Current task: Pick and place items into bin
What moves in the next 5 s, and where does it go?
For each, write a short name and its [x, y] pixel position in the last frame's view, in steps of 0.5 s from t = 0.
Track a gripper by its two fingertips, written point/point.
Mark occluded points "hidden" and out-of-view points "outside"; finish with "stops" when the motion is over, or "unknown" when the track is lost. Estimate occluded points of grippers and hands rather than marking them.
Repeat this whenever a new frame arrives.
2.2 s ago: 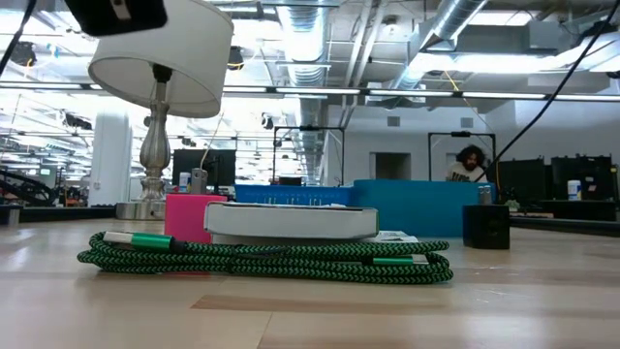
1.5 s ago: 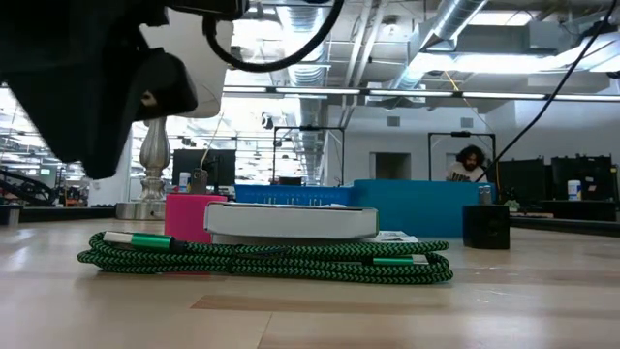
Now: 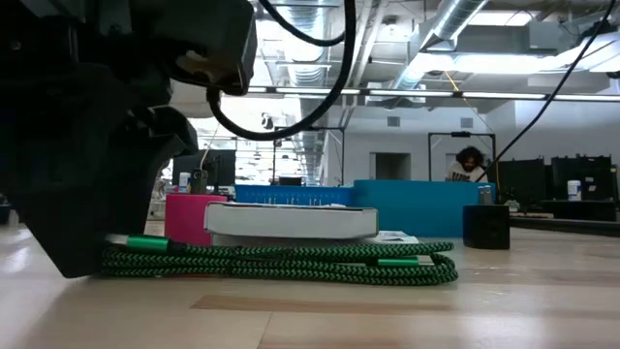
green braided cable: [269, 261] [266, 263] [262, 276] [300, 3] hidden hidden hidden hidden hidden hidden hidden
robot's left gripper: [119, 277]/[80, 290] outside outside outside outside outside outside outside outside stops

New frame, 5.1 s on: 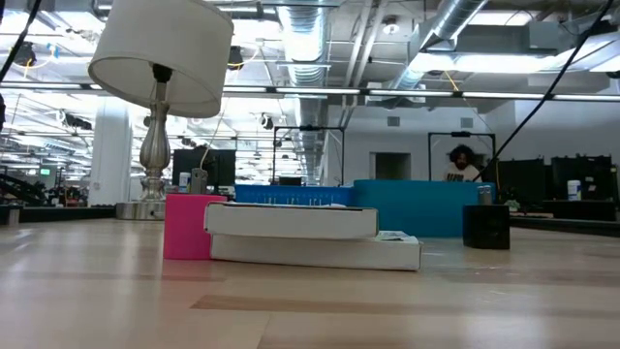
green braided cable: hidden hidden hidden [396, 41] [392, 83] hidden hidden hidden hidden hidden hidden
robot's left gripper: outside outside outside outside outside outside outside outside [207, 9]/[208, 4] stops
robot's right gripper: outside outside outside [385, 53]/[385, 53] [392, 94]/[393, 94] [394, 95]/[399, 95] [397, 79]/[402, 81] [368, 46]/[374, 53] outside/[355, 15] [428, 38]/[419, 47] [473, 100]/[454, 112]

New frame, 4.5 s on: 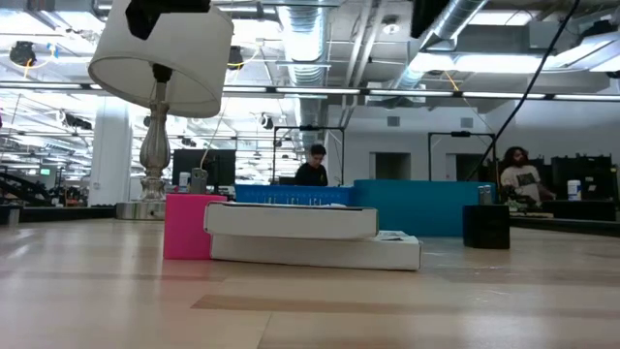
robot's right gripper: [423, 38]/[415, 46] [471, 99]/[453, 110] [494, 126]/[465, 139] [496, 161]/[469, 167] [486, 162]/[459, 168] [491, 183]/[464, 184] [490, 186]/[463, 186] [495, 206]/[469, 203] [483, 203]/[458, 201] [492, 262]/[466, 249] [487, 261]/[465, 251]

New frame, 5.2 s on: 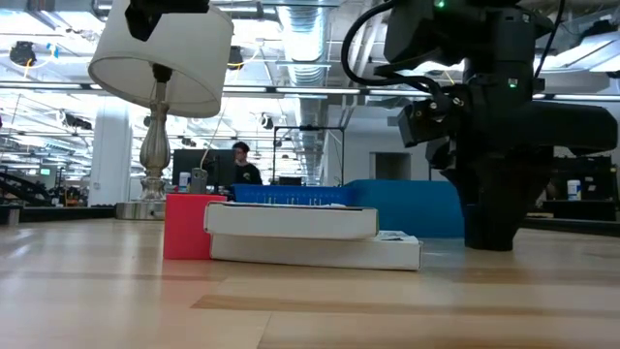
black wall charger: [488, 225] [429, 193] [365, 153] [322, 121] hidden hidden hidden hidden hidden hidden hidden
robot's left gripper: [209, 6]/[209, 1] [209, 6]/[209, 1] [209, 6]/[209, 1] [208, 7]/[209, 2] [207, 9]/[208, 4] [186, 40]/[185, 35] [150, 79]/[148, 72] [89, 97]/[82, 88] [57, 192]/[47, 185] [130, 194]/[104, 186] [134, 225]/[103, 223]
robot's right gripper: [481, 259]/[466, 252] [447, 241]/[438, 237] [341, 157]/[341, 160] [311, 135]/[315, 139] [308, 132]/[314, 139] [352, 148]/[352, 154] [360, 145]/[357, 152] [361, 146]/[358, 152] [359, 145]/[357, 152] [368, 145]/[364, 152] [388, 149]/[381, 156]

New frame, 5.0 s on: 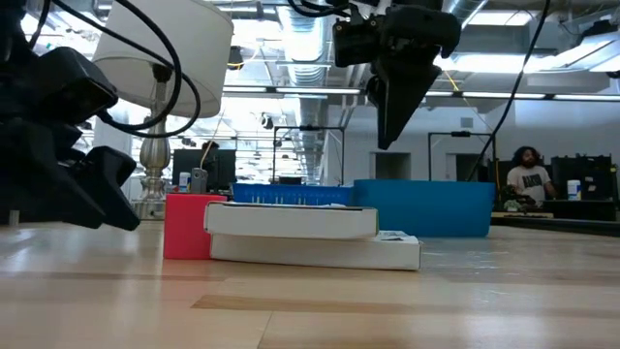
pink wall charger: [195, 222] [195, 222] [195, 222] [195, 222] [195, 222] [201, 222] [202, 192] [202, 162] [211, 135] [233, 141] [236, 159]
robot's left gripper: [134, 225]/[103, 223] [157, 270]/[127, 280] [169, 277]/[142, 290] [179, 275]/[154, 286] [195, 267]/[173, 279] [206, 263]/[190, 272] [202, 255]/[190, 257] [182, 229]/[171, 228] [216, 143]/[217, 142] [234, 155]/[236, 156] [236, 159]/[236, 160]

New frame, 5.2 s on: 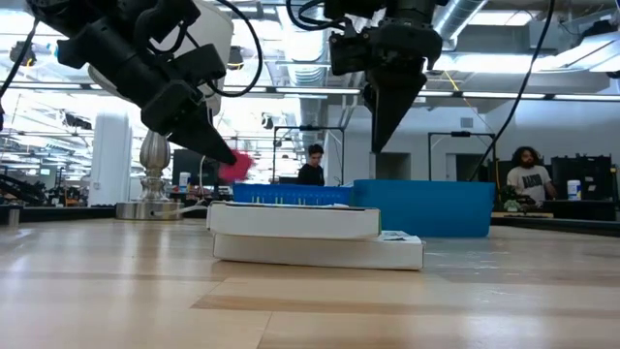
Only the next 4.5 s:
robot's left gripper: [236, 158]/[236, 159] [240, 152]/[242, 153] [202, 178]/[204, 157] [168, 175]/[179, 145] [185, 136]/[199, 100] [122, 180]/[114, 154] [99, 195]/[79, 176] [108, 192]/[93, 173] stops
robot's right gripper: [376, 152]/[372, 157] [375, 152]/[373, 157] [394, 157]/[394, 170] [384, 151]/[381, 171] [396, 161]/[385, 171] [344, 98]/[382, 131] outside outside/[239, 20] outside/[196, 42] outside

